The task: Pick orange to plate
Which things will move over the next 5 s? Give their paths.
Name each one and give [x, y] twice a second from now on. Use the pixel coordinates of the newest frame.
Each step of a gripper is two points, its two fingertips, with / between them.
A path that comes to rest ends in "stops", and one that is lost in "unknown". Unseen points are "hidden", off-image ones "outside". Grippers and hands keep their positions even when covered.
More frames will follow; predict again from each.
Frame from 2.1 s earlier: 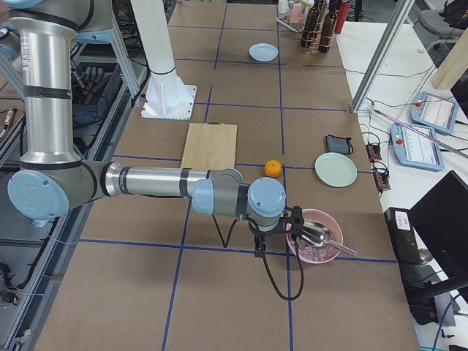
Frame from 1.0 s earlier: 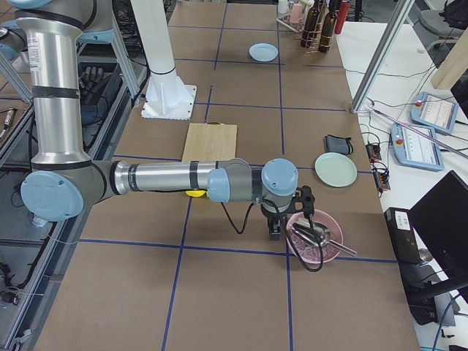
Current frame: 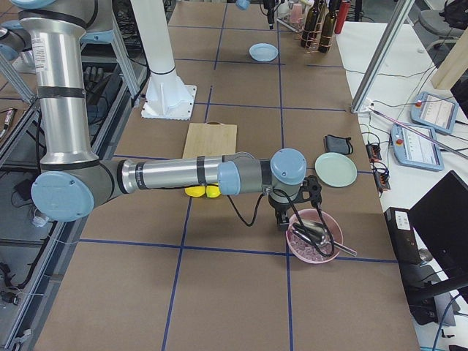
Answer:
light blue plate: [263, 52] [263, 52] [263, 52] [263, 52] [266, 49] [270, 44] [273, 51] [272, 79] [270, 93] [269, 98] [268, 102]
robot's left gripper: [274, 20]/[272, 25] [270, 35]/[270, 40] [269, 39]/[268, 44] [268, 42]/[267, 46] [267, 44]/[267, 44] [267, 35]/[267, 35] [277, 36]/[277, 36] [269, 67]/[270, 68] [264, 86]/[264, 86] [263, 84]/[266, 86] [266, 70]/[272, 72]
robot's right gripper: [276, 198]/[280, 224] [277, 198]/[281, 224] [278, 197]/[281, 223] [279, 197]/[281, 222] [279, 196]/[282, 221] [285, 189]/[287, 214] [288, 161]/[287, 183] [284, 138]/[282, 158] [282, 133]/[280, 151] [280, 134]/[278, 152] [280, 142]/[279, 159]

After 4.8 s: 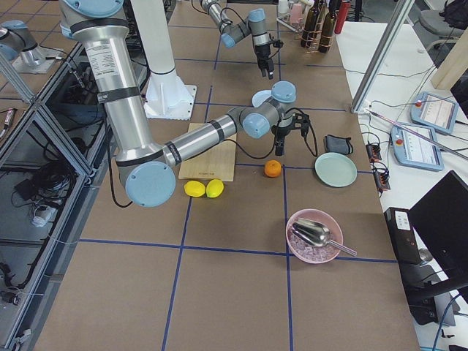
orange: [273, 169] [273, 169] [273, 169] [273, 169] [273, 168] [273, 156] [274, 130] [276, 104] [271, 99] [269, 99] [268, 101]
robot's left gripper: [265, 74]/[271, 77] [267, 67]/[273, 70] [268, 66]/[274, 69] [268, 66]/[274, 68] [269, 65]/[274, 68] [269, 65]/[274, 67] [269, 54]/[270, 57] [274, 35]/[273, 41] [276, 25]/[274, 32] [274, 24]/[272, 31] [273, 24]/[270, 31]
robot's right gripper: [280, 138]/[279, 155] [277, 149]/[277, 164] [276, 155]/[275, 170] [274, 160]/[274, 175] [272, 161]/[272, 175] [277, 155]/[276, 167] [286, 120]/[284, 133] [278, 97]/[275, 110] [271, 93]/[269, 104] [268, 93]/[266, 102] [268, 89]/[266, 101]

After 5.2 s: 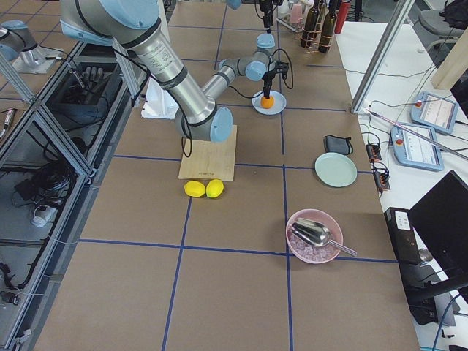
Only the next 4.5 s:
robot's left gripper: [272, 25]/[269, 32] [271, 18]/[268, 25] [275, 0]/[270, 8] outside outside stops
robot's right gripper: [270, 85]/[268, 98] [278, 101]/[278, 114] [281, 133]/[286, 149] [272, 169]/[278, 189] [265, 196]/[270, 220] [266, 210]/[270, 235] [258, 222]/[263, 248] stops

